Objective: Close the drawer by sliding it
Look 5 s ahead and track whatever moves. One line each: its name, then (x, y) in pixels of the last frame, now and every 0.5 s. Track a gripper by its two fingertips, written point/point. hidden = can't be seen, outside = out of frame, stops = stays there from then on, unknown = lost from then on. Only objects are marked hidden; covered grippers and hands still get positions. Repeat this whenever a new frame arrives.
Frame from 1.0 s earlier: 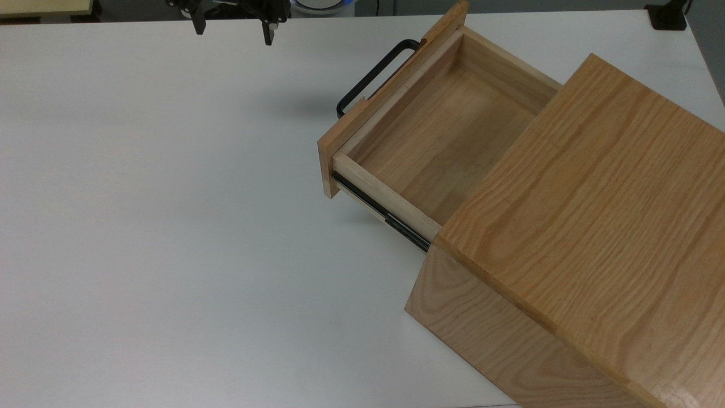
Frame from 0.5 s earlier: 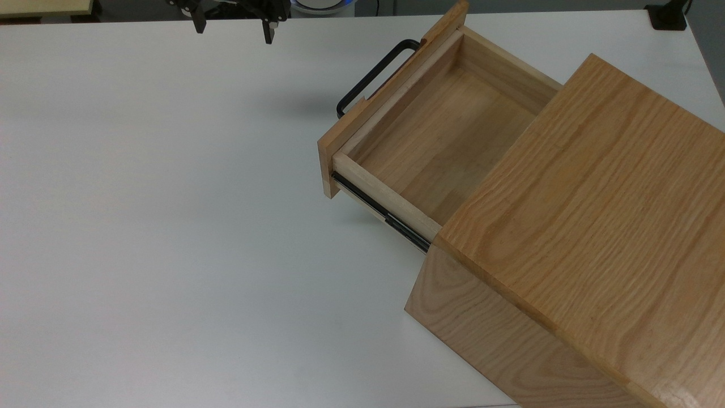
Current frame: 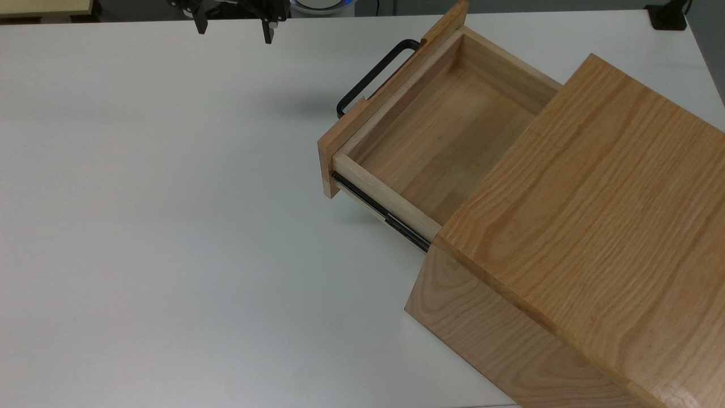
wooden drawer with black handle: (457, 139) (457, 139) (457, 139) (460, 142) (483, 156) (541, 196) (570, 216) stops
gripper: (207, 38)/(267, 46) (224, 45)/(279, 31) (303, 52)/(321, 42) (343, 63)/(344, 63) (375, 117)/(375, 116) (424, 157)/(424, 156) (449, 185)/(450, 184) (448, 178)/(448, 178) (341, 86)/(343, 86) (220, 34)/(268, 36) (196, 21)/(259, 30)

